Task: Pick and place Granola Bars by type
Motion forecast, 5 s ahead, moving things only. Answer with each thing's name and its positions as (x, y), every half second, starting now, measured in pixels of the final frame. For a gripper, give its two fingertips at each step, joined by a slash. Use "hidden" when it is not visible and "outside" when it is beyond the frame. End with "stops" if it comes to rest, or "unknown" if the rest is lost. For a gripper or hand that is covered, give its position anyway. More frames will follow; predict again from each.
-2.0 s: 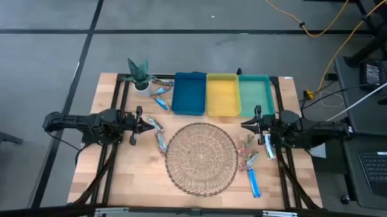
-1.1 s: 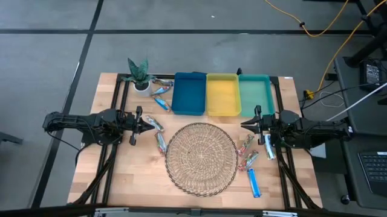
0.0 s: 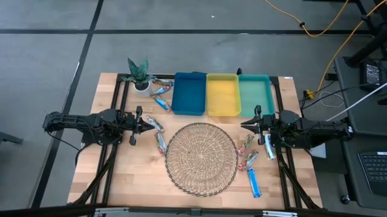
robot's left gripper: (155, 128)/(155, 128) (155, 128)/(155, 128) (155, 128)/(155, 128) (155, 128)/(155, 128) (152, 107)/(152, 107) (147, 98)/(147, 98) (148, 100)/(148, 100) (150, 102)/(150, 102) (146, 96)/(147, 98) (143, 87)/(147, 94) (147, 98)/(149, 107)
robot's right gripper: (241, 126)/(241, 124) (241, 126)/(241, 124) (241, 126)/(241, 124) (241, 126)/(241, 124) (244, 120)/(244, 119) (244, 118)/(244, 116) (245, 116)/(245, 115) (247, 113)/(247, 112) stops

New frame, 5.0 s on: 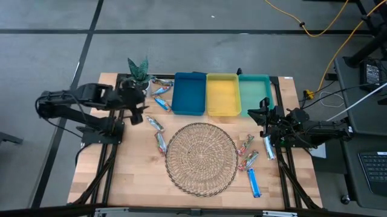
green and silver wrapped granola bar: (155, 124) (155, 124) (155, 124) (155, 124) hidden hidden hidden hidden (160, 89) (167, 89) (177, 89)
robot's left gripper: (147, 98)/(149, 107) (146, 111)/(146, 120) (148, 118)/(146, 126) (155, 117)/(152, 127) (157, 121)/(154, 130) (156, 122)/(154, 128) (156, 123)/(155, 124) (161, 113)/(161, 114) (163, 89)/(164, 90) (173, 92)/(173, 93) (190, 74)/(190, 75)

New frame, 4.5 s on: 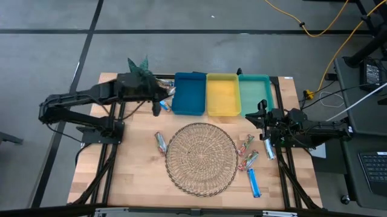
green and silver wrapped granola bar: (167, 89) (177, 89) (187, 90) (195, 92) (193, 99) (191, 100) stops
robot's left gripper: (173, 92)/(173, 93) (190, 74)/(190, 75) (196, 82)/(196, 83) (198, 93)/(198, 93) (194, 99)/(194, 100) (192, 101)/(193, 102) (191, 100)/(193, 103) (191, 99)/(193, 103) (192, 93)/(194, 98) (189, 86)/(191, 91) (179, 96)/(181, 101)

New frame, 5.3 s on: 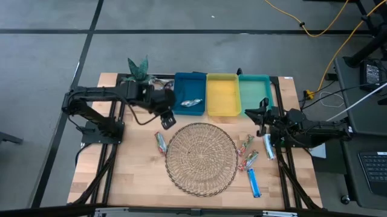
red-tipped silver wrapped granola bar: (161, 143) (161, 143) hidden hidden hidden (161, 144) (163, 145) (169, 141) (177, 122) (181, 114) (187, 107)
robot's left gripper: (170, 111)/(173, 116) (163, 126)/(168, 128) (156, 137)/(161, 139) (153, 139)/(162, 142) (155, 136)/(163, 140) (157, 138)/(161, 140) (161, 139)/(162, 139) (171, 133)/(172, 134) (178, 111)/(178, 112) (183, 105)/(184, 106) (189, 95)/(189, 96)

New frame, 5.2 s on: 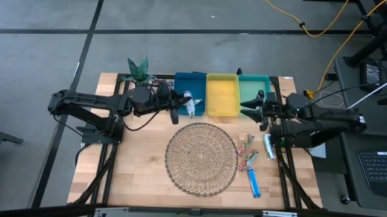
red-tipped silver wrapped granola bar: (190, 105) (199, 104) (199, 105) (200, 106) (201, 106) (204, 105) (207, 104) (219, 98) (244, 85) (259, 78) (260, 81)
robot's left gripper: (191, 96)/(192, 97) (202, 94)/(202, 96) (203, 95)/(203, 96) (203, 97)/(203, 99) (203, 99)/(203, 100) (203, 99)/(203, 101) (194, 97)/(196, 104) (189, 105)/(191, 113) (195, 109)/(198, 117) (197, 105)/(200, 112) (193, 98)/(196, 105)
robot's right gripper: (240, 111)/(239, 105) (221, 115)/(220, 105) (209, 117)/(205, 106) (197, 117)/(193, 105) (193, 115)/(191, 106) (193, 113)/(192, 112) (196, 113)/(195, 112) (213, 103)/(213, 102) (241, 88)/(242, 87) (257, 82)/(257, 81) (257, 80)/(258, 80)

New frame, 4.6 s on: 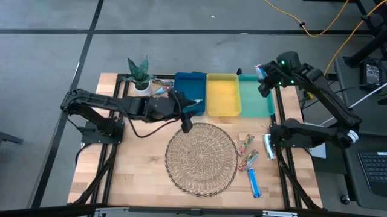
red-tipped silver wrapped granola bar: (262, 77) (259, 82) (256, 87) (253, 92) (252, 93) (251, 95) stops
robot's left gripper: (197, 103)/(200, 109) (191, 98)/(194, 104) (187, 94)/(189, 101) (187, 92)/(189, 99) (187, 92)/(189, 99) (187, 92)/(189, 99) (188, 94)/(190, 101) stops
robot's right gripper: (259, 81)/(259, 81) (256, 82)/(257, 81) (254, 88)/(254, 88) (252, 95)/(252, 94) (251, 95)/(252, 94) (250, 96)/(254, 94) (251, 103)/(256, 100) (253, 118)/(256, 114) (254, 126)/(254, 118) (257, 131)/(254, 123) (257, 138)/(253, 131)

